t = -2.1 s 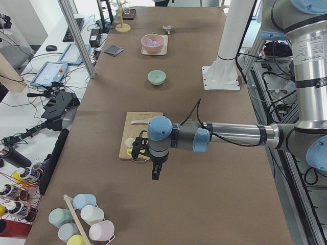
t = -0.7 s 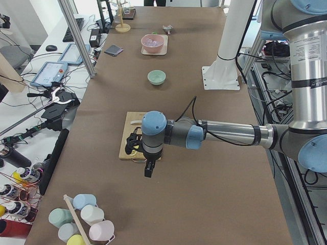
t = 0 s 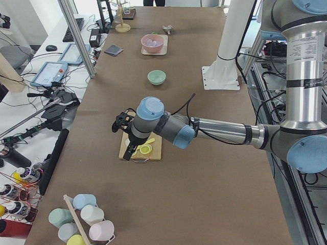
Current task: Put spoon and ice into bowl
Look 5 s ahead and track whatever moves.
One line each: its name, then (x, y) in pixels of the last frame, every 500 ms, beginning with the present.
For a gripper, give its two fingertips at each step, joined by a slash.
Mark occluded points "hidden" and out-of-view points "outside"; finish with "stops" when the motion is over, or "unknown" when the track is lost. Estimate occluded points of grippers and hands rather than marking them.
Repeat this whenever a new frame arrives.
robot's left gripper: (129, 158)/(138, 143) (121, 153)/(131, 138) (115, 141)/(126, 127) (119, 129)/(127, 116) (123, 122)/(129, 109) (126, 120)/(130, 109) stops
robot's right gripper: outside outside outside (155, 1)/outside (154, 18)/(154, 13) (155, 30)/(157, 25) (154, 38)/(156, 34) (153, 42)/(155, 38) (152, 45)/(154, 42) (151, 47)/(152, 44) (151, 47)/(152, 45)

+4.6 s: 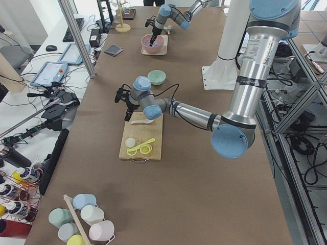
clear ice cube: (152, 44) (152, 44) (152, 44) (152, 44) (152, 45) (152, 45) (152, 45) (153, 44) (150, 45) (153, 58) (155, 68)
robot's right gripper: (151, 47)/(152, 45) (151, 47)/(152, 45) (151, 47)/(152, 44) (151, 48)/(152, 45) (151, 48)/(152, 46) (151, 48)/(152, 46) (152, 47)/(153, 45) (152, 45)/(154, 43) (150, 47)/(151, 45) (150, 57)/(151, 55) (156, 71)/(157, 69)

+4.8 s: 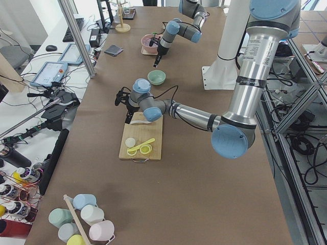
white spoon: (143, 121) (143, 121) (143, 121) (143, 121) (143, 121) (143, 118) (144, 108) (145, 99) (148, 88) (155, 77) (154, 78)
clear ice cube: (155, 66) (156, 70) (157, 74) (157, 76) (157, 78) (157, 80) hidden hidden hidden hidden hidden
robot's left gripper: (127, 122)/(131, 111) (127, 124)/(131, 113) (127, 126)/(131, 115) (130, 128)/(132, 116) (136, 127)/(137, 117) (138, 126)/(139, 119) (138, 122)/(138, 121) (138, 112)/(138, 111) (144, 89)/(144, 88) (152, 78)/(152, 77) (153, 78)/(152, 75)
robot's right gripper: (154, 67)/(155, 64) (160, 76)/(161, 74) (159, 77)/(160, 72) (146, 66)/(149, 60) (139, 49)/(142, 43) (140, 44)/(142, 38) (140, 44)/(142, 38) (141, 44)/(143, 38) (142, 38)/(142, 32) (142, 31)/(141, 25) (143, 29)/(142, 23)

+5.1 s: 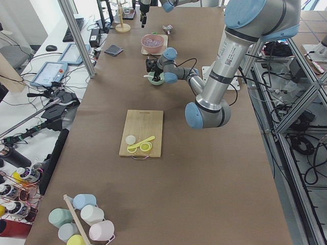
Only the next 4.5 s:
robot's left gripper: (153, 80)/(152, 73) (149, 83)/(150, 73) (142, 91)/(145, 83) (130, 124)/(137, 114) (129, 158)/(136, 144) (138, 169)/(142, 152) (143, 174)/(147, 155) (147, 172)/(151, 154) (150, 174)/(154, 156) (151, 176)/(154, 158)
robot's right gripper: (143, 29)/(142, 23) (145, 23)/(143, 17) (155, 14)/(152, 9) (164, 12)/(161, 7) (167, 9)/(165, 4) (168, 6)/(167, 2) stops

